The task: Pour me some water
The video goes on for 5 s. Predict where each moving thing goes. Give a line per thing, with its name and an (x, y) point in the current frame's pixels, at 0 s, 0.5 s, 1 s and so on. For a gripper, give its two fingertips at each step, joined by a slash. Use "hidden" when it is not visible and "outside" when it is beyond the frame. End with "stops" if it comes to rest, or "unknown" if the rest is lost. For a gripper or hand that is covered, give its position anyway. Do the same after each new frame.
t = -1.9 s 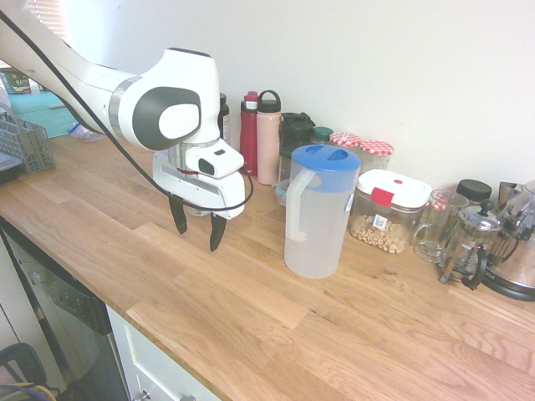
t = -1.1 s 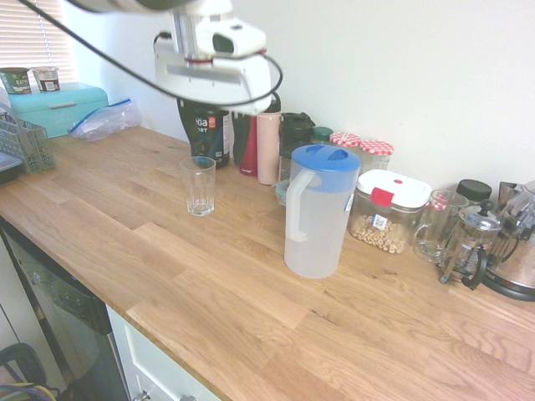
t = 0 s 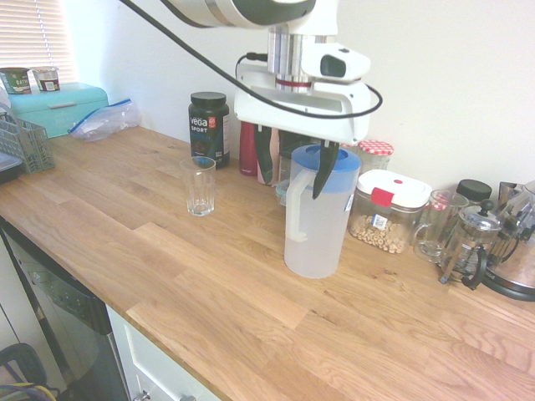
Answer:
translucent pitcher with blue lid: (320, 211) (320, 211) (320, 211) (316, 207) (310, 195) (298, 160) (234, 142) (210, 142) (217, 159) (229, 173) (226, 173)
gripper: (314, 193)/(271, 180) (321, 206)/(281, 192) (309, 209)/(288, 201) (296, 205)/(292, 204) (299, 191)/(295, 190) (291, 143)/(287, 143) (244, 126)/(240, 126) (215, 109)/(211, 110) (235, 130)/(232, 131) (237, 138)/(234, 140) (225, 130)/(222, 132)

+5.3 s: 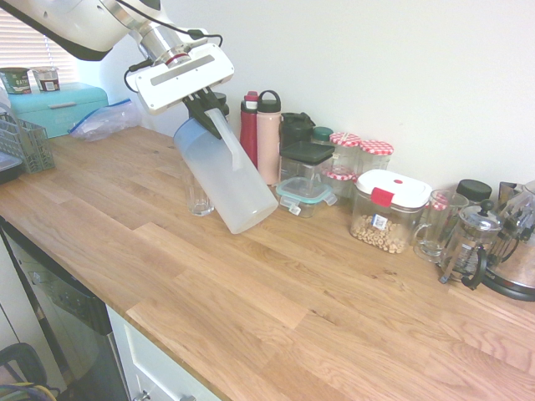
translucent pitcher with blue lid: (225, 173) (230, 179) (235, 164) (249, 131) (267, 147) (292, 170) (321, 194) (330, 204) (324, 209) (322, 215) (322, 216)
gripper: (225, 130)/(222, 131) (230, 134)/(228, 135) (239, 117)/(236, 119) (257, 95)/(254, 97) (277, 107)/(273, 108) (290, 152)/(287, 152) (313, 176)/(310, 176) (310, 192)/(307, 191) (304, 198)/(302, 197) (302, 203)/(300, 202) (297, 199)/(286, 194)

